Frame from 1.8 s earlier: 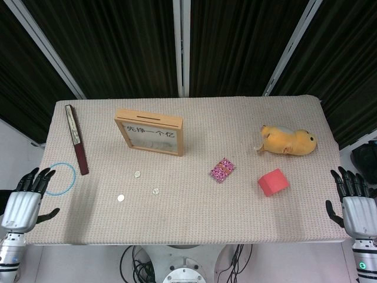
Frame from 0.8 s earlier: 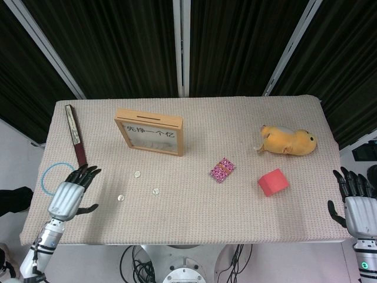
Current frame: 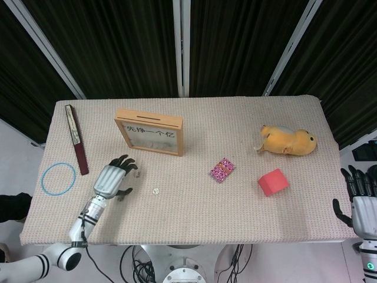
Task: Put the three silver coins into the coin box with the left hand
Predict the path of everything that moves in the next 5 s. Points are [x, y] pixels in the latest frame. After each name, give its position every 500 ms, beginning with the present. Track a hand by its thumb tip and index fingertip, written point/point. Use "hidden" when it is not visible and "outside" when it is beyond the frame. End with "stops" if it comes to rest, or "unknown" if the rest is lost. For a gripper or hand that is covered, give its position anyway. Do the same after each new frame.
silver coin: [137, 174] [137, 174] [137, 174] [137, 174] [137, 174] [137, 174] [137, 174] [137, 174] [137, 174] [137, 173] [112, 163]
left robot hand: [132, 189]/[137, 168] [135, 185]/[139, 170] [136, 183]/[139, 172] [136, 182]/[139, 173] [137, 181]/[139, 173] [137, 180]/[139, 173] [137, 179]/[139, 173] [138, 177]/[138, 172] [137, 176]/[136, 172] [137, 175]/[136, 172] [111, 166]/[109, 163]

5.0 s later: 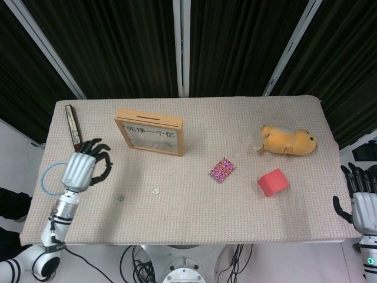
silver coin: [112, 163] [99, 118] [126, 118] [148, 118] [149, 118] [149, 119] [148, 143] stops
left robot hand: [111, 166]/[109, 163] [98, 121]/[96, 117] [126, 120]/[124, 117] [148, 119]/[147, 116] [148, 120]/[147, 117] [148, 120]/[149, 116] [148, 119]/[153, 111] [133, 126]/[137, 116] [114, 187]/[116, 176] [124, 206]/[127, 194] [121, 208]/[124, 195]

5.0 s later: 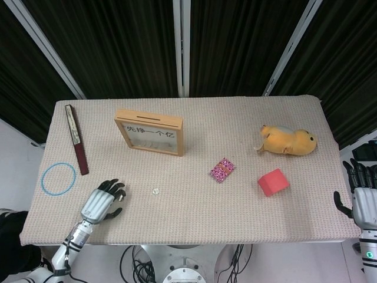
silver coin: [121, 198] [121, 198] [121, 198] [121, 198] [121, 198] [121, 198] [121, 198] [121, 197] [122, 196] [118, 190] [97, 152]
left robot hand: [121, 208]/[124, 195] [119, 206]/[121, 196] [119, 204]/[121, 197] [119, 203]/[121, 197] [119, 201]/[122, 197] [121, 200]/[123, 196] [121, 199]/[123, 193] [121, 199]/[121, 193] [121, 198]/[121, 193] [117, 191]/[117, 188] [96, 154]/[96, 151]

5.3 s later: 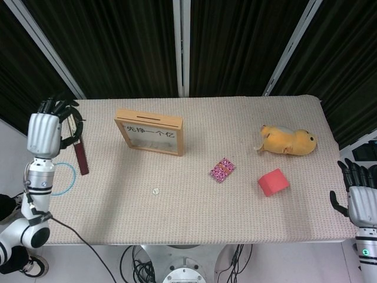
silver coin: [83, 120] [123, 110] [139, 116] [144, 116] [147, 117] [143, 143] stops
left robot hand: [82, 123]/[81, 119] [122, 112]/[121, 108] [138, 117]/[138, 114] [143, 117]/[143, 114] [145, 119]/[145, 116] [145, 119]/[147, 107] [130, 153]/[133, 134] [132, 195]/[136, 182] [144, 202]/[149, 189] [150, 201]/[155, 190] [151, 199]/[156, 190]

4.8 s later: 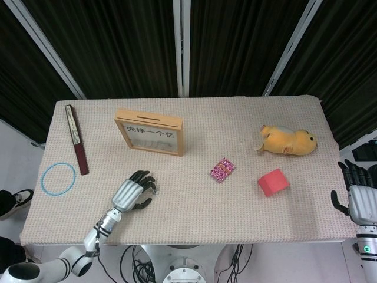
silver coin: [156, 191] [156, 191] [156, 191] [156, 191] [156, 191] [156, 191] [156, 191] [156, 190] [157, 189] [156, 185] [123, 164]
left robot hand: [151, 199]/[155, 190] [152, 198]/[156, 190] [154, 197]/[158, 190] [154, 197]/[158, 190] [153, 195]/[158, 190] [153, 194]/[157, 190] [155, 193]/[158, 189] [155, 192]/[157, 188] [156, 190]/[157, 187] [155, 186]/[155, 183] [121, 165]/[121, 162]

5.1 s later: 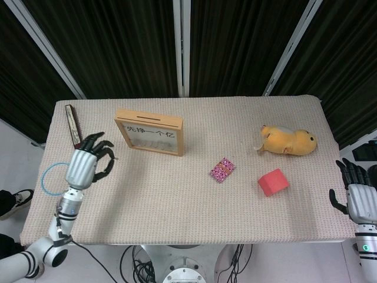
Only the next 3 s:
silver coin: [115, 159] [109, 119] [135, 110] [144, 116] [147, 118] [146, 143] [146, 143]
left robot hand: [113, 160]/[113, 157] [107, 121]/[107, 117] [133, 112]/[133, 108] [142, 117]/[142, 113] [145, 119]/[145, 116] [139, 117]/[138, 101] [79, 175]/[80, 149]

